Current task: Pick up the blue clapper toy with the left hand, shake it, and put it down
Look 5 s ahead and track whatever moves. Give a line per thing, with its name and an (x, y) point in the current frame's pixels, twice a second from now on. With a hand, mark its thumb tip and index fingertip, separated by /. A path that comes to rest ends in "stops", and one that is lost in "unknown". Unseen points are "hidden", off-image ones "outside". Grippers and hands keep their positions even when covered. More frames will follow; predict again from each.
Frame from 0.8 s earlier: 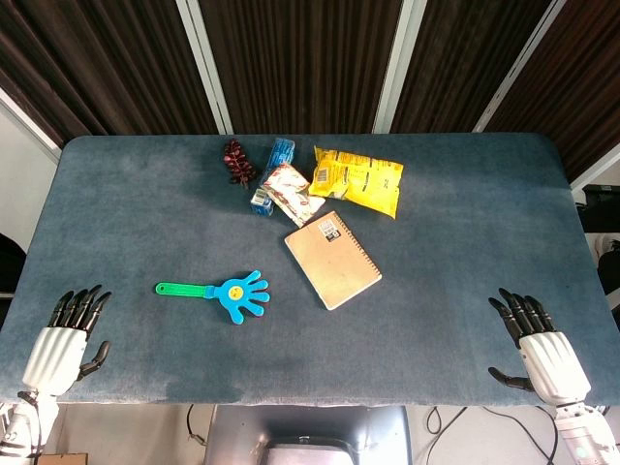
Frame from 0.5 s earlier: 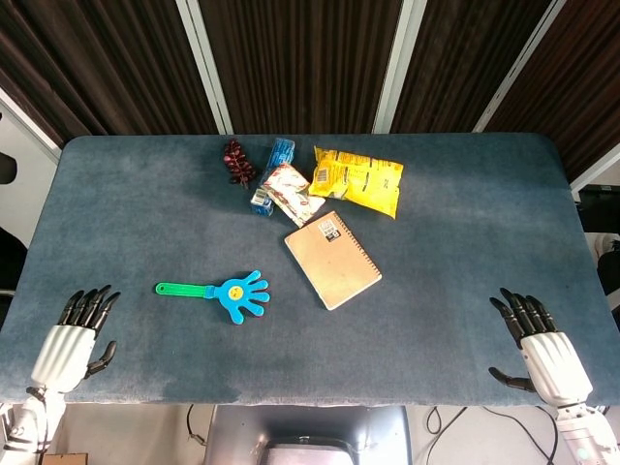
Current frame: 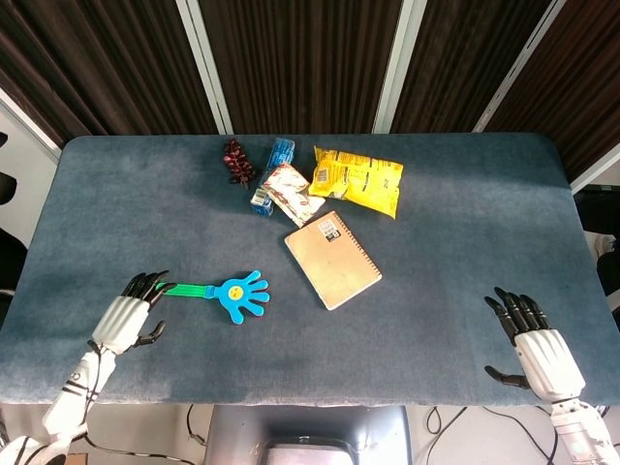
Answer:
blue hand-shaped clapper toy: (223, 294) (223, 294) (223, 294) (221, 295) (221, 289) (211, 265) (215, 285) (209, 280) (179, 251) (207, 282) (212, 285)
left robot hand: (164, 322)/(176, 284) (192, 301)/(201, 274) (207, 300)/(216, 280) (212, 301)/(216, 288) (212, 294)/(214, 281) (203, 279)/(204, 264) (206, 294)/(209, 280) (199, 290)/(204, 275) (184, 281)/(174, 259) (197, 290)/(201, 275) (203, 292)/(206, 278)

